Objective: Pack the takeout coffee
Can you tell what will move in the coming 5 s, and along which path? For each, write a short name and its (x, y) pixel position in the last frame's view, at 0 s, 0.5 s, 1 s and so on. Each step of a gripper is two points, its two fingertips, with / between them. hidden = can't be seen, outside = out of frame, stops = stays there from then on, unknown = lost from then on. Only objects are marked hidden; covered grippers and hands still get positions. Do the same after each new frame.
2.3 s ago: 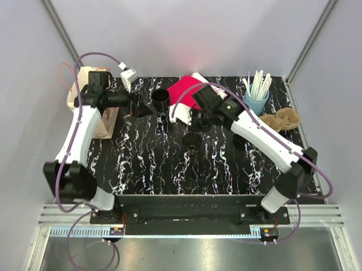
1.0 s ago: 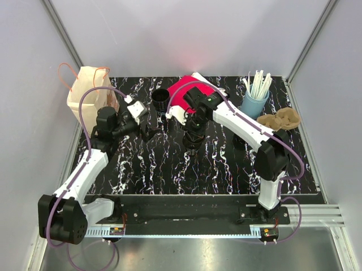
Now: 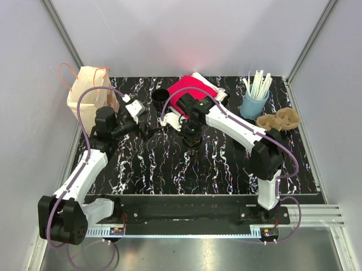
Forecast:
robot's left gripper: (148, 112)/(160, 127) (148, 112)/(160, 127) (148, 112)/(160, 127) (148, 112)/(160, 127) (148, 112)/(159, 127) (159, 117)/(168, 131) (177, 117)/(185, 129) (181, 126)/(188, 136) (183, 129)/(189, 137) (185, 131)/(190, 139) (185, 132)/(191, 140)
robot's right gripper: (191, 144)/(191, 144) (191, 145)/(191, 145) (191, 145)/(191, 144) (191, 146)/(192, 143) (192, 145)/(193, 140) (201, 140)/(206, 121) (211, 143)/(220, 128) (212, 141)/(221, 129) (211, 142)/(220, 130) (205, 140)/(212, 134) (206, 134)/(209, 132)

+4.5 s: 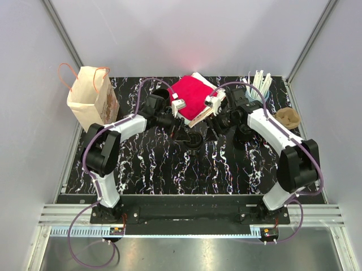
robot's right gripper: (205, 141)/(211, 135) (205, 133)/(208, 131) (203, 134)/(205, 133) (203, 134)/(204, 134) (203, 136)/(203, 136) (202, 137)/(203, 137) (201, 132)/(202, 132) (199, 129)/(200, 129) (198, 131)/(199, 131) stops

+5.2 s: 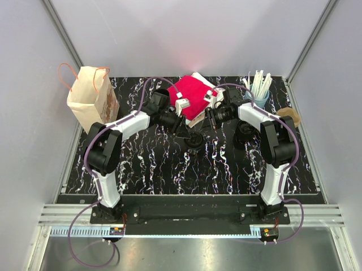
robot's left gripper: (188, 134)/(190, 137) (188, 134)/(190, 137) (188, 134)/(190, 137) (188, 134)/(191, 137) (188, 134)/(191, 137) (188, 134)/(190, 136) (188, 133)/(190, 136) (185, 130)/(190, 135) (184, 129)/(191, 135) (181, 126)/(188, 131) (177, 127)/(184, 132)
robot's right gripper: (199, 133)/(200, 133) (199, 131)/(202, 131) (204, 142)/(207, 142) (203, 142)/(206, 142) (203, 143)/(204, 143) (203, 143)/(204, 144) (202, 141)/(207, 142) (201, 136)/(206, 135) (199, 132)/(205, 132) (194, 136)/(202, 135) (195, 137)/(199, 137)

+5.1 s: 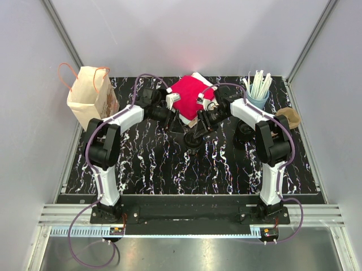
black coffee cup: (193, 143) (193, 143) (192, 144) (193, 144) (193, 144) (194, 146) (193, 148) (194, 149) (194, 150) stops
black cup lid: (193, 139) (193, 140) (192, 141) (193, 141) (193, 141) (194, 143) (193, 145) (194, 146) (194, 148) stops
robot's left gripper: (178, 127)/(184, 132) (178, 132)/(184, 136) (180, 134)/(184, 138) (182, 138)/(184, 138) (184, 140)/(185, 140) (184, 141)/(186, 141) (186, 135)/(187, 136) (186, 139)/(187, 139) (186, 141)/(187, 141) (188, 147)/(189, 147) (185, 135)/(188, 136)
robot's right gripper: (195, 137)/(199, 137) (194, 137)/(198, 137) (194, 138)/(197, 137) (194, 138)/(197, 137) (194, 139)/(197, 137) (195, 140)/(198, 138) (193, 142)/(196, 140) (193, 143)/(196, 141) (193, 144)/(196, 142) (196, 148)/(199, 145) (194, 144)/(197, 141)

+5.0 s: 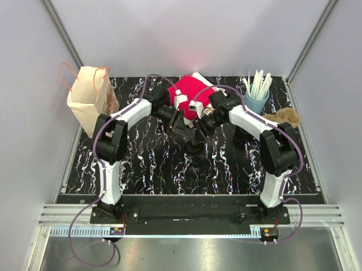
black coffee cup: (195, 152) (197, 152) (196, 155) (196, 155) (196, 155) (196, 155) (197, 155) (198, 154) (198, 152) (198, 149) (201, 144)
black cup lid: (195, 148) (197, 149) (196, 152) (196, 152) (196, 152) (196, 152) (197, 152) (199, 151) (199, 148) (199, 145) (202, 141)
robot's left gripper: (185, 133)/(188, 135) (183, 131)/(186, 134) (181, 139)/(184, 142) (178, 140)/(181, 145) (171, 123)/(174, 134) (143, 123)/(150, 132) (137, 122)/(145, 130) (137, 123)/(144, 130) (137, 122)/(143, 130) (136, 122)/(143, 130) (129, 116)/(139, 125)
robot's right gripper: (194, 144)/(197, 140) (197, 144)/(200, 140) (198, 146)/(203, 141) (200, 145)/(206, 133) (204, 149)/(207, 131) (202, 160)/(201, 142) (199, 160)/(199, 149) (197, 158)/(197, 151) (198, 156)/(198, 155) (198, 152)/(198, 152) (199, 147)/(199, 147)

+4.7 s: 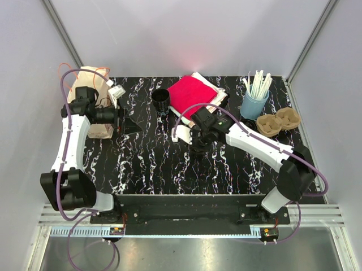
black coffee cup: (199, 147) (203, 142) (206, 141) (204, 146) (201, 147) (200, 147) (201, 144) (202, 141) (204, 139) (207, 136) (209, 133)
black cup lid: (199, 143) (204, 139) (207, 138) (205, 142) (202, 144) (201, 144) (202, 140) (203, 138) (205, 135) (207, 132) (210, 130)
robot's left gripper: (135, 121)/(142, 129) (123, 113)/(135, 123) (110, 106)/(125, 113) (103, 102)/(120, 108) (104, 103)/(121, 109) (104, 100)/(121, 107) (101, 96)/(119, 103) (97, 96)/(116, 103) (92, 94)/(111, 100) (99, 98)/(107, 101) (104, 100)/(104, 100)
robot's right gripper: (197, 149)/(197, 149) (202, 142)/(202, 142) (206, 140)/(206, 140) (202, 145)/(202, 145) (199, 146)/(199, 146) (197, 148)/(197, 148) (199, 144)/(199, 144) (200, 141)/(200, 141) (202, 141)/(202, 141) (204, 139)/(204, 139) (206, 135)/(206, 135)

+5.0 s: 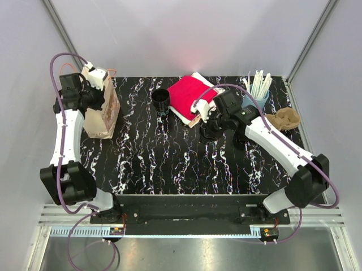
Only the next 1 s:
black coffee cup: (209, 133) (214, 127) (219, 120)
black cup lid: (210, 130) (215, 124) (221, 117)
paper bag with orange handles: (97, 103) (119, 115) (141, 127)
robot's left gripper: (104, 100)/(104, 100) (113, 114)/(113, 114) (135, 133)/(135, 133)
robot's right gripper: (206, 135)/(206, 135) (210, 127)/(210, 127) (215, 119)/(215, 119)

